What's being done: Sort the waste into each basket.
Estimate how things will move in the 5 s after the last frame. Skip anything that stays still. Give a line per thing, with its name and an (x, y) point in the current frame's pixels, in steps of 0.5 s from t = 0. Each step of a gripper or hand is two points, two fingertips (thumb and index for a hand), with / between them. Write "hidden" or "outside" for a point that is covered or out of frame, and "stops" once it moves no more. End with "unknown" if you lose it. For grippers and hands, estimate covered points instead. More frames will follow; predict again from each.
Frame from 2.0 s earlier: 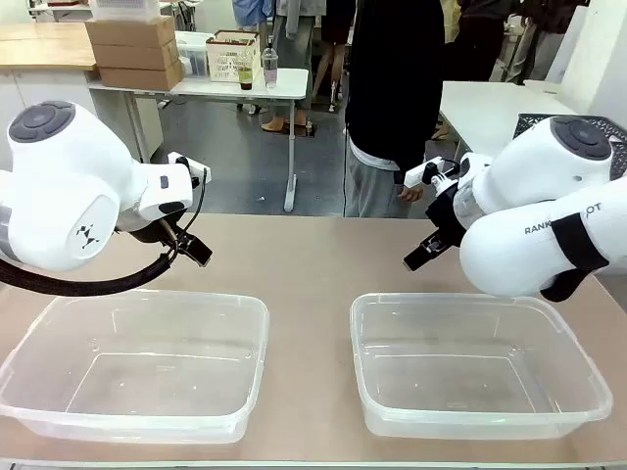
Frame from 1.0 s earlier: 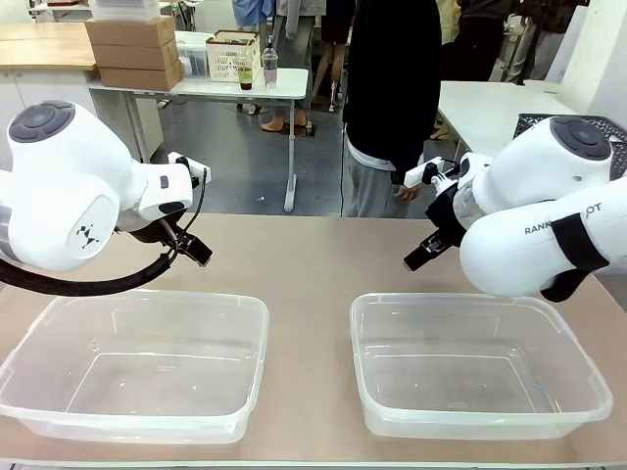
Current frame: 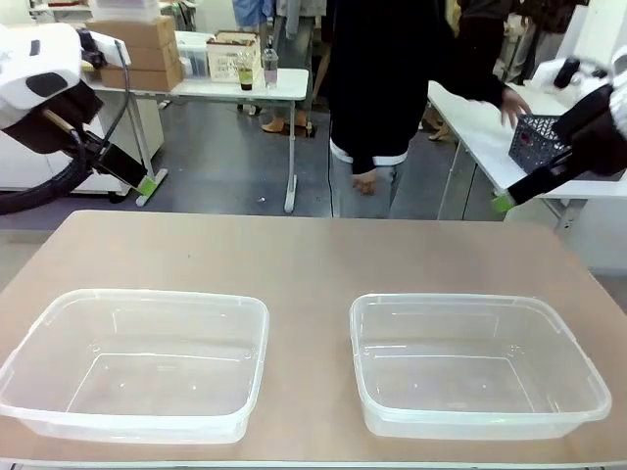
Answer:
dark gray perforated basket: (571, 147) (559, 152) (507, 219) (498, 239) stops
twisted red can: hidden (554, 157) (511, 210) (502, 238) (502, 238) hidden hidden hidden hidden hidden hidden
crushed black can: hidden hidden (540, 238) (520, 263) (520, 263) (520, 263) (520, 263) (519, 260) (515, 248) hidden hidden
dented red can: hidden (529, 143) (502, 189) (500, 208) (500, 208) hidden hidden hidden hidden hidden hidden
small water bottle with blue cap: hidden hidden (506, 230) (496, 257) (496, 257) (496, 257) (496, 257) (498, 257) (506, 260) stops
large clear plastic bottle: hidden hidden (482, 221) (468, 245) (468, 245) (468, 245) (468, 245) (469, 245) (471, 246) hidden hidden
clear plastic cup: hidden hidden (483, 196) (477, 218) (477, 218) hidden hidden hidden hidden hidden hidden
hand on the left: (354, 185)/(362, 193) (322, 198)/(323, 209) (310, 203)/(308, 212) (312, 199)/(308, 208) (370, 166)/(364, 175) outside outside outside (502, 233)/(492, 249) outside outside
hand on the right: (513, 125)/(530, 115) (525, 123)/(538, 117) (514, 179)/(530, 178) (517, 186)/(533, 194) (509, 190)/(522, 195) outside outside outside (509, 243)/(521, 229) outside outside
robot's left gripper: (147, 191)/(108, 168) (73, 154)/(78, 166) (43, 131)/(70, 167) (35, 134)/(61, 166) outside outside outside (62, 314)/(45, 319) (58, 305)/(28, 305) (72, 323)/(33, 323) (77, 337)/(63, 336)
robot's right gripper: (533, 187)/(498, 203) (550, 207)/(548, 180) (586, 216)/(600, 171) (582, 218)/(594, 176) (448, 200)/(432, 170) (320, 254)/(276, 255) (311, 315)/(253, 340) (282, 326)/(218, 354) (312, 354)/(246, 367) (282, 369)/(219, 374) (278, 368)/(241, 375)

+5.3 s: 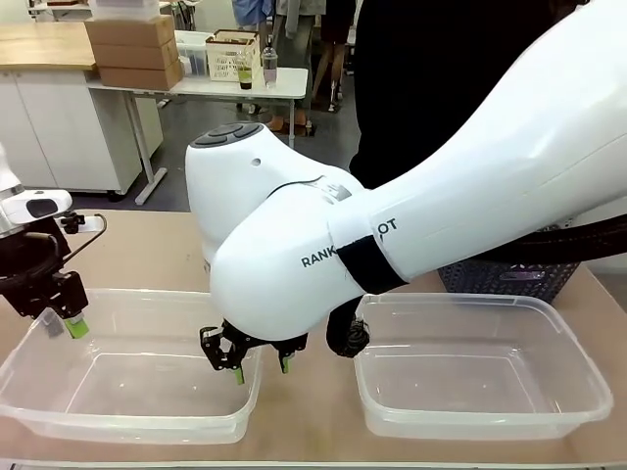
clear plastic bin: (137, 364) (137, 364) (138, 360) (146, 328) (157, 301) (189, 291) (255, 265) (291, 252) (284, 260) stops
twisted red can: hidden hidden hidden hidden (494, 230) (499, 238) (507, 240) (505, 238) (485, 226) hidden hidden
crushed black can: hidden hidden hidden hidden (506, 251) (505, 250) (495, 249) (491, 249) (493, 242) hidden hidden
dented red can: hidden hidden hidden hidden (524, 239) (532, 249) (534, 254) (531, 253) (522, 244) stops
hand on the left: outside outside outside outside (492, 222)/(481, 235) (517, 240)/(502, 252) (498, 215)/(488, 228) (491, 209)/(485, 224) (487, 218)/(481, 234) (440, 180)/(433, 191) (402, 145)/(397, 155)
hand on the right: outside outside outside outside (487, 200)/(507, 214) (497, 205)/(524, 214) (497, 214)/(530, 229) (500, 219)/(529, 234) (506, 217)/(519, 226) (501, 195)/(508, 204) (489, 157)/(492, 163)
robot's left gripper: (80, 336)/(56, 335) (64, 338)/(60, 338) (60, 335)/(58, 335) (53, 280)/(51, 280) (60, 288)/(58, 289) (100, 265)/(98, 265) (174, 226)/(172, 227) (195, 219)/(193, 219) (195, 233)/(192, 233) stops
robot's right gripper: (269, 375)/(254, 378) (270, 372)/(256, 375) (265, 367)/(261, 367) (287, 311)/(282, 312) (291, 301)/(287, 302) (329, 288)/(325, 289) (390, 261)/(386, 262) (400, 263)/(396, 262) (397, 273)/(393, 272) stops

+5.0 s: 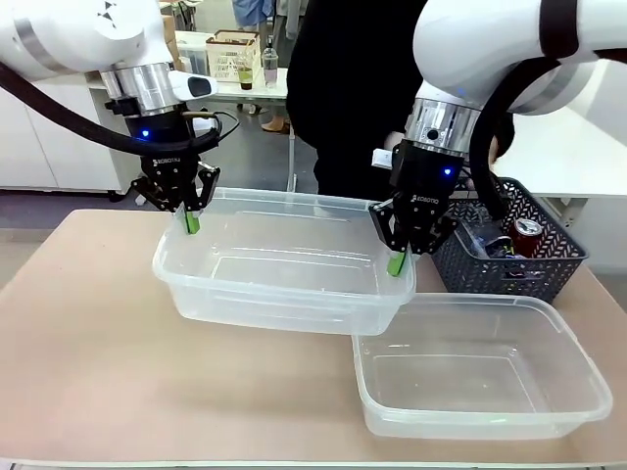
clear plastic bin: (285, 262) (285, 262) (285, 262) (285, 262) (285, 262) (285, 262) (285, 262) (285, 262) (286, 255) (290, 236) (293, 217)
twisted red can: hidden hidden hidden (287, 255) (280, 265) (272, 275) (271, 273) (271, 271) (273, 263) (276, 244) (279, 224)
crushed black can: hidden hidden hidden (348, 155) (309, 203) (311, 254) (313, 254) (315, 255) (315, 248) (316, 231) (316, 214)
dented red can: (524, 240) (518, 235) (513, 230) (509, 227) (501, 182) (452, 167) (349, 243) (266, 304) (269, 295) (274, 274) (279, 253)
hand on the left: (402, 145)/(397, 155) (398, 146)/(389, 160) (394, 146)/(382, 165) (348, 142)/(335, 171) (354, 125)/(346, 154) (388, 121)/(381, 142) (349, 140)/(336, 161) (317, 162)/(302, 180) (300, 179)/(299, 194) (259, 167)/(272, 198) (218, 155)/(245, 202)
hand on the right: (489, 157)/(492, 163) outside outside (506, 213)/(521, 226) (501, 174)/(510, 188) (496, 136)/(499, 152) (497, 138)/(497, 158) (496, 141)/(493, 162) (472, 145)/(466, 169) (421, 151)/(409, 187) (370, 157)/(353, 206)
robot's left gripper: (195, 233)/(193, 233) (195, 232)/(193, 233) (195, 232)/(193, 233) (195, 232)/(193, 233) (195, 232)/(193, 233) (195, 232)/(193, 233) (195, 232)/(193, 233) (195, 232)/(193, 233) (195, 232)/(193, 233) (197, 229)/(194, 230) (212, 195)/(210, 196)
robot's right gripper: (397, 275)/(393, 274) (397, 275)/(393, 274) (397, 275)/(393, 274) (397, 275)/(393, 274) (397, 275)/(393, 274) (397, 275)/(393, 274) (397, 275)/(393, 274) (397, 275)/(393, 274) (397, 275)/(393, 274) (396, 273)/(392, 272) (389, 229)/(386, 229)

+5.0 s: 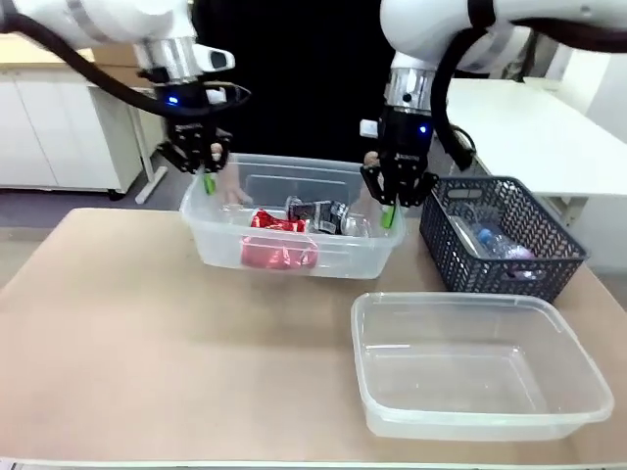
clear plastic bin: (293, 217) (292, 218) (293, 218) (293, 218) (293, 217) (293, 218) (291, 220) (291, 220) (292, 213) (255, 186) (175, 209)
twisted red can: (279, 224) (280, 221) (281, 221) (282, 221) (283, 221) (284, 222) (282, 223) (282, 224) (283, 217) (247, 182) (174, 200)
crushed black can: (316, 214) (313, 216) (315, 216) (316, 216) (316, 214) (315, 215) (314, 217) (315, 217) (312, 211) (278, 186) (199, 212)
dented red can: (279, 253) (278, 251) (280, 251) (281, 250) (281, 250) (282, 251) (280, 253) (281, 255) (282, 246) (229, 202) (176, 212)
hand on the left: (218, 155)/(245, 202) (219, 159)/(249, 206) (221, 157)/(250, 205) (222, 159)/(251, 205) (225, 161)/(253, 205) (225, 159)/(254, 205) (221, 160)/(252, 205) (220, 160)/(255, 205) (219, 157)/(249, 204) (160, 164)/(161, 181) (121, 173)/(117, 187)
hand on the right: (370, 157)/(353, 206) (363, 164)/(346, 209) (364, 164)/(347, 209) (364, 164)/(347, 209) (362, 164)/(347, 208) (362, 164)/(347, 208) (361, 164)/(346, 209) (362, 164)/(344, 209) (358, 161)/(343, 204) (333, 144)/(339, 200) outside
robot's left gripper: (212, 195)/(210, 196) (215, 198)/(213, 198) (215, 195)/(213, 195) (223, 192)/(204, 193) (222, 175)/(191, 179) (221, 164)/(175, 171) (222, 164)/(177, 172) (224, 159)/(180, 167) (226, 158)/(174, 163) (320, 222)/(257, 230) (327, 227)/(264, 237)
robot's right gripper: (389, 229)/(386, 229) (384, 231)/(381, 231) (386, 230)/(383, 230) (394, 228)/(375, 226) (408, 201)/(378, 192) (419, 169)/(381, 145) (418, 174)/(380, 150) (419, 174)/(382, 150) (554, 199)/(509, 184) (625, 229)/(572, 227) (608, 252)/(555, 251)

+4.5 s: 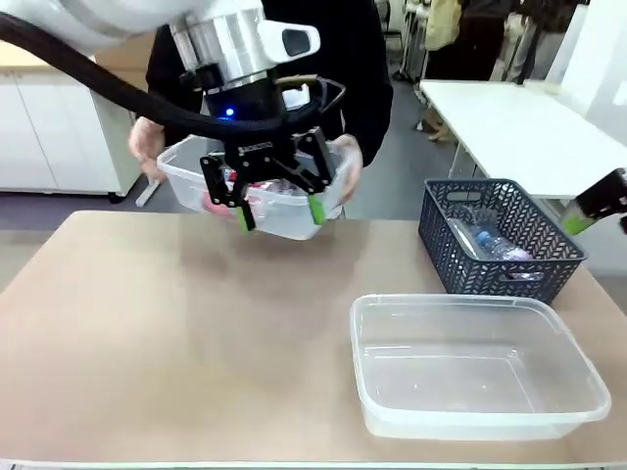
clear plastic bin: (255, 186) (175, 209) (96, 231) (80, 236) stops
clear plastic bin: (477, 365) (477, 365) (477, 365) (477, 365) (477, 365) (477, 365) (477, 365) (469, 335) (396, 285) (333, 256) (315, 250)
twisted red can: (247, 182) (174, 200) (101, 219) (86, 222) stops
crushed black can: (278, 186) (199, 212) (121, 239) (105, 244) stops
dented red can: (229, 202) (176, 212) (123, 221) (113, 223) stops
clear plastic cup: (479, 221) (479, 221) (479, 221) (479, 221) (479, 221) (479, 221) (493, 211) (508, 215) (512, 231) (520, 239) (528, 246)
hand on the left: (160, 164)/(161, 181) (121, 173)/(117, 187) (82, 182)/(73, 193) outside outside outside (501, 236)/(491, 249) (503, 227)/(491, 240) outside outside (503, 234)/(496, 249)
hand on the right: (333, 144)/(339, 200) outside outside outside (381, 212)/(387, 222) (438, 211)/(447, 226) (486, 199)/(511, 220) (492, 195)/(522, 225) outside outside (483, 198)/(507, 219)
robot's left gripper: (320, 222)/(257, 230) (327, 227)/(264, 237) (414, 346)/(349, 350) (403, 345)/(340, 351) (377, 368)/(329, 372) (374, 369)/(345, 372) (361, 372)/(355, 372) (353, 358)/(350, 358) (264, 280)/(261, 281) (213, 264)/(211, 265) (218, 247)/(215, 247)
robot's right gripper: (625, 229)/(572, 227) (608, 252)/(555, 251) (583, 322)/(530, 326) (584, 342)/(529, 347) (589, 370)/(536, 373) (580, 358)/(543, 359) (566, 359)/(559, 359) (573, 345)/(570, 345) (499, 263)/(495, 262) (426, 247)/(423, 246) (413, 245)/(410, 244)

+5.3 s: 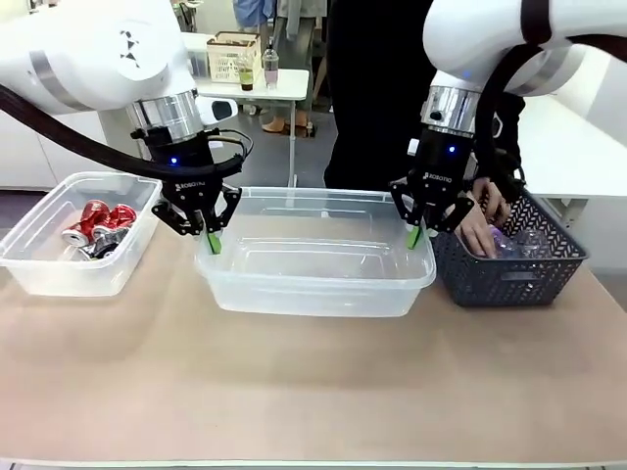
small water bottle with blue cap: (496, 240) (429, 216) (363, 193) (308, 184) (302, 231) (296, 271) (294, 280) (293, 297) stops
large clear plastic bottle: (471, 246) (470, 244) (469, 242) (459, 230) (414, 179) (365, 145) (314, 190) (309, 246) (305, 254) stops
clear plastic cup: (530, 249) (528, 253) (526, 256) (524, 260) (523, 260) (518, 260) (503, 257) (484, 228) (375, 150) (320, 192) (322, 205)
hand on the left: (493, 238)/(493, 258) (438, 217)/(433, 235) (383, 196)/(373, 213) (341, 173)/(327, 189) (350, 142)/(336, 161) (346, 124)/(331, 143) (312, 152)/(290, 161) (357, 154)/(343, 174) (380, 136)/(370, 169) (323, 169)/(313, 178) (311, 150)/(301, 165)
hand on the right: (476, 199)/(490, 217) (472, 205)/(487, 227) (468, 212)/(484, 236) (465, 214)/(481, 239) (466, 196)/(477, 215) (469, 194)/(485, 208) (483, 245)/(530, 257) (470, 217)/(510, 233) (411, 121)/(421, 145) outside (407, 157)/(411, 166)

